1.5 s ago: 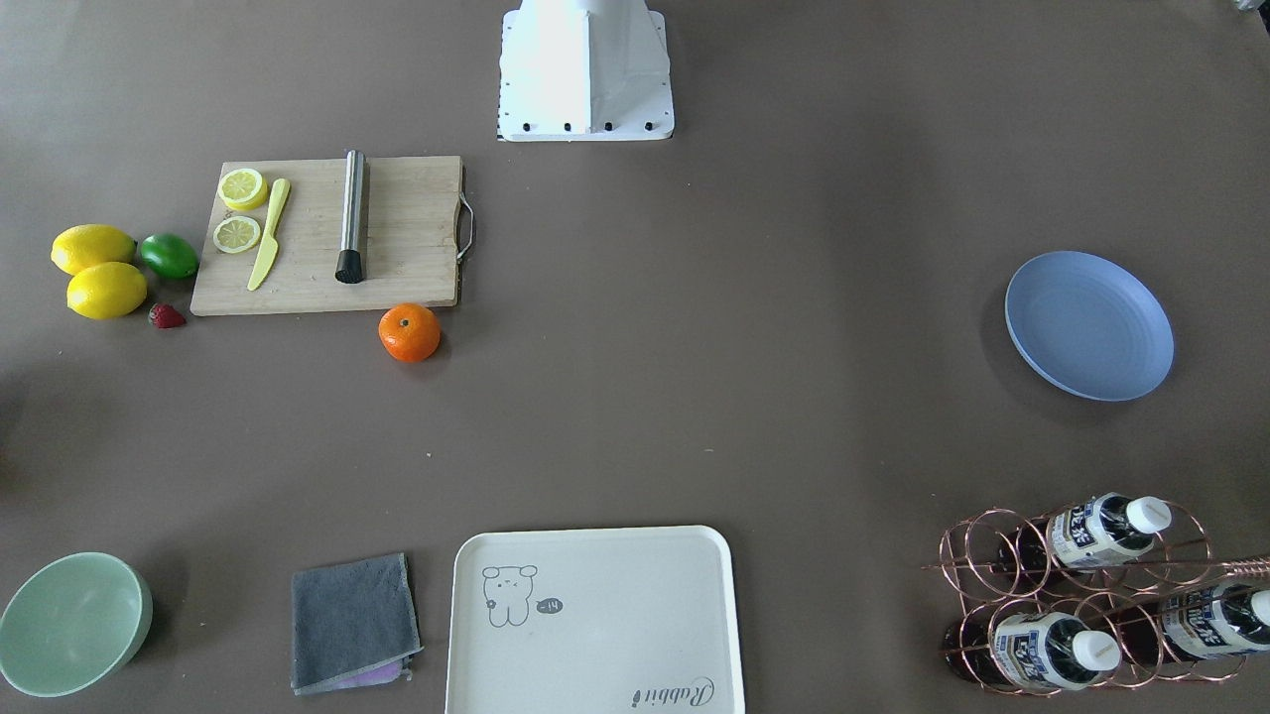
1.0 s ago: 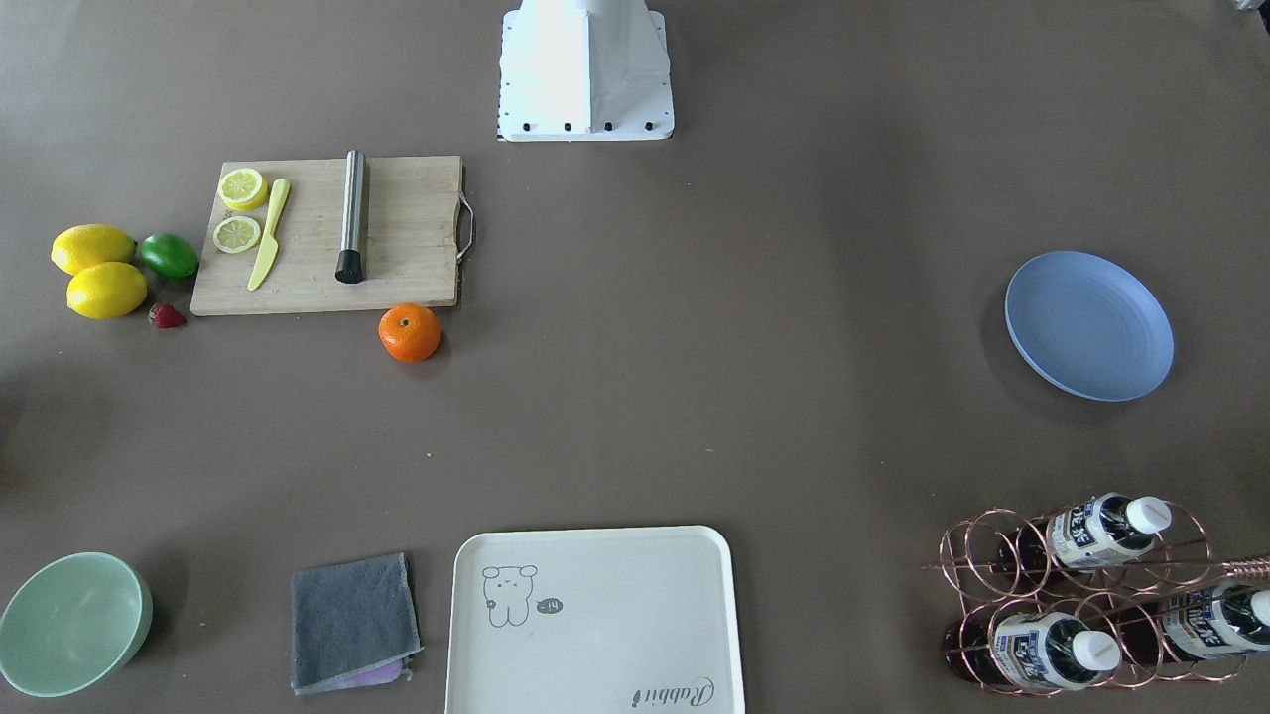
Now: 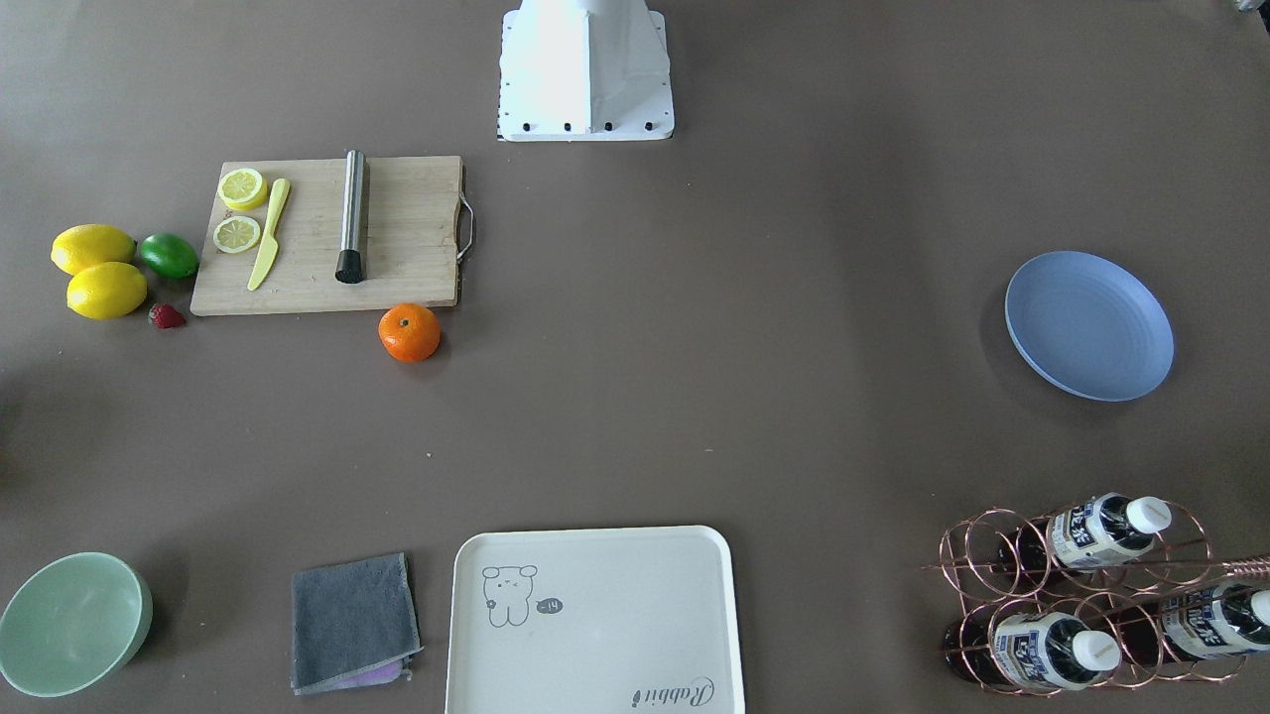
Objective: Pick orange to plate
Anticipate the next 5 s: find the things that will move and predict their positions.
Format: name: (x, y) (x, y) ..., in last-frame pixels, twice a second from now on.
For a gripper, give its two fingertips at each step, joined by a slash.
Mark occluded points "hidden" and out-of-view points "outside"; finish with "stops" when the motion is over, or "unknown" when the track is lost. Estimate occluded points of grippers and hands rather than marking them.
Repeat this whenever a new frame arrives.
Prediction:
robot's left gripper: outside outside outside outside outside/(1263, 196) outside/(1234, 242) (1258, 295)/(1197, 282) (1226, 326)/(1170, 313) (1198, 329)/(1144, 315) (1187, 328)/(1144, 317) (1173, 326)/(1147, 320)

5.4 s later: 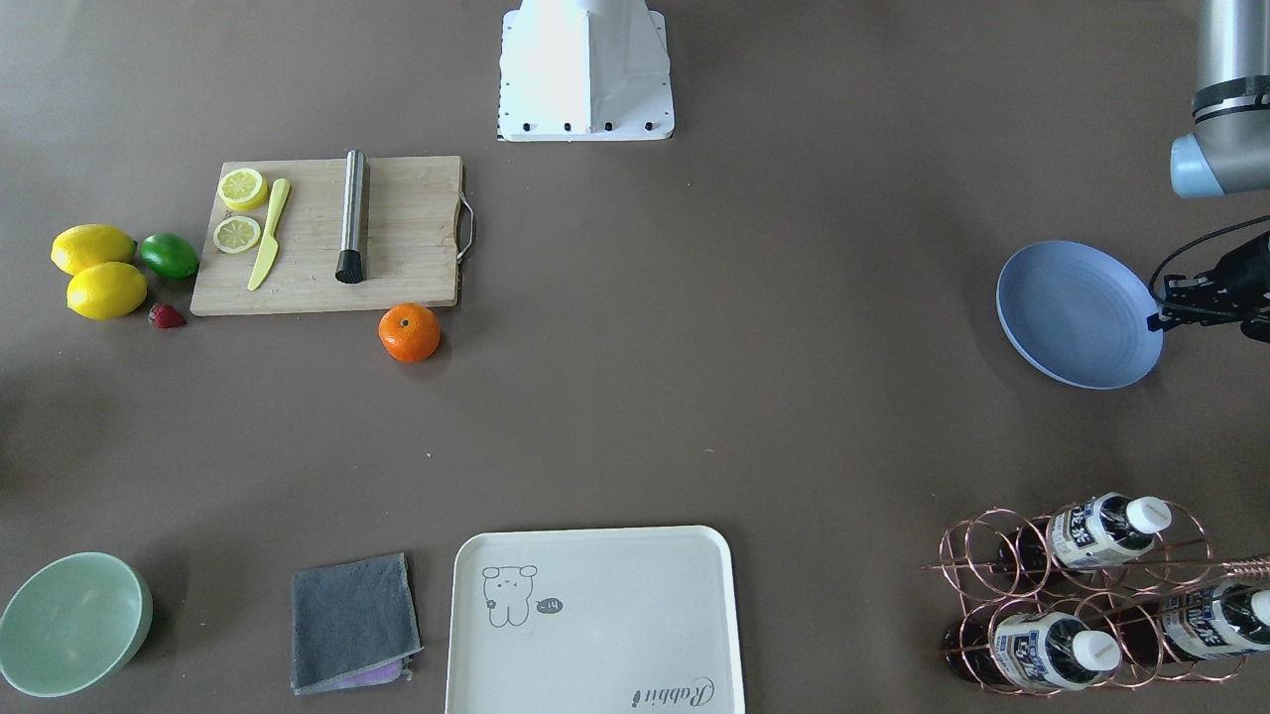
blue plate: (1079, 315) (1014, 317) (902, 308) (764, 292) (626, 277) (577, 273) stops
orange: (409, 331) (409, 331) (409, 331) (409, 331) (409, 331) (409, 331) (409, 331) (422, 328) (441, 324) (459, 319) (504, 298)
robot's left gripper: (1156, 325)/(1154, 324) (1115, 328)/(1112, 328) (955, 301)/(953, 301) (728, 278)/(726, 278) (658, 259)/(656, 258) (675, 260)/(649, 258) (698, 259)/(640, 256) (698, 259)/(640, 255) (697, 257)/(639, 253) (708, 257)/(649, 251) (764, 273)/(704, 264)
robot's right gripper: outside outside (89, 263)/(13, 289) (284, 286)/(210, 304) (387, 277)/(316, 291) (408, 283)/(338, 297) (433, 301)/(364, 314) (439, 317)/(370, 329) (444, 328)/(384, 339) (495, 311)/(438, 323) (587, 260)/(533, 269)

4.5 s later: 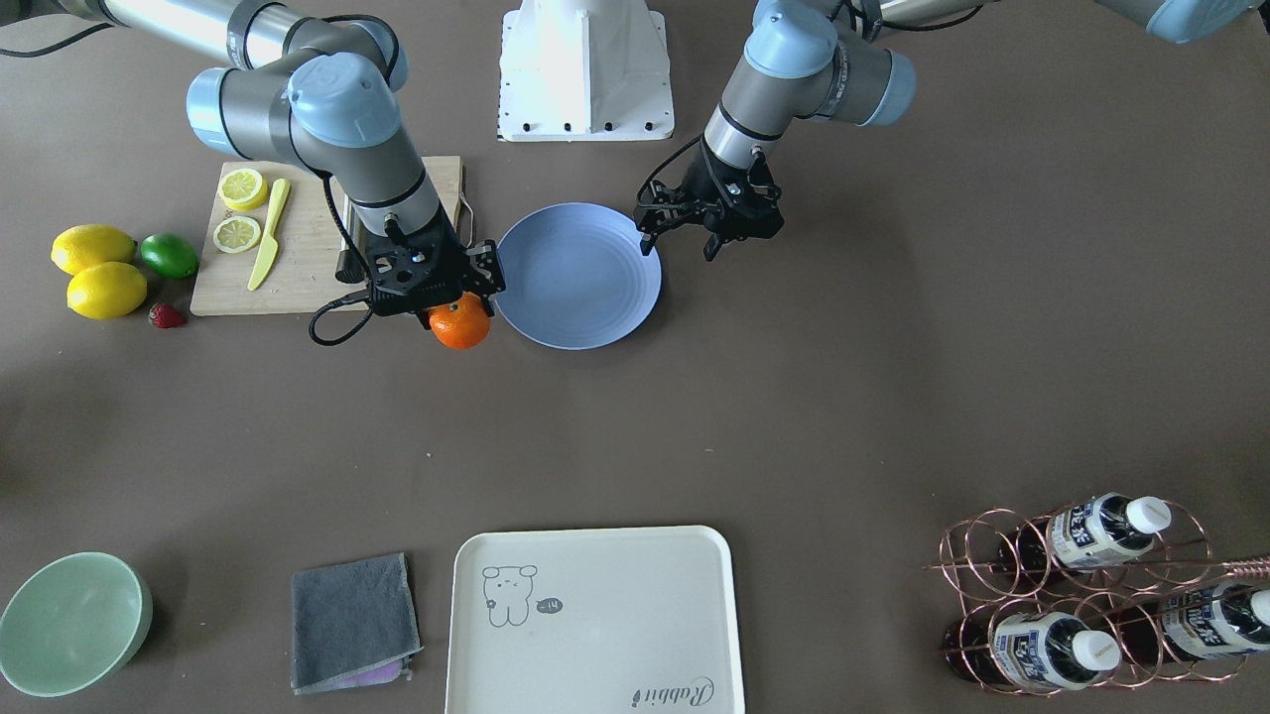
orange: (458, 319) (503, 298) (547, 277) (579, 262) stops
robot's left gripper: (707, 256)/(648, 251) (763, 272)/(702, 264) (789, 280)/(729, 273) (787, 280)/(727, 274) (837, 276)/(773, 277) (1036, 287)/(964, 277) (1265, 235)/(1189, 224) outside stops
robot's right gripper: (492, 313)/(436, 324) (586, 261)/(532, 270) (608, 265)/(556, 271) (609, 261)/(553, 268) (553, 260)/(483, 268) (292, 306)/(209, 320) outside outside outside stops

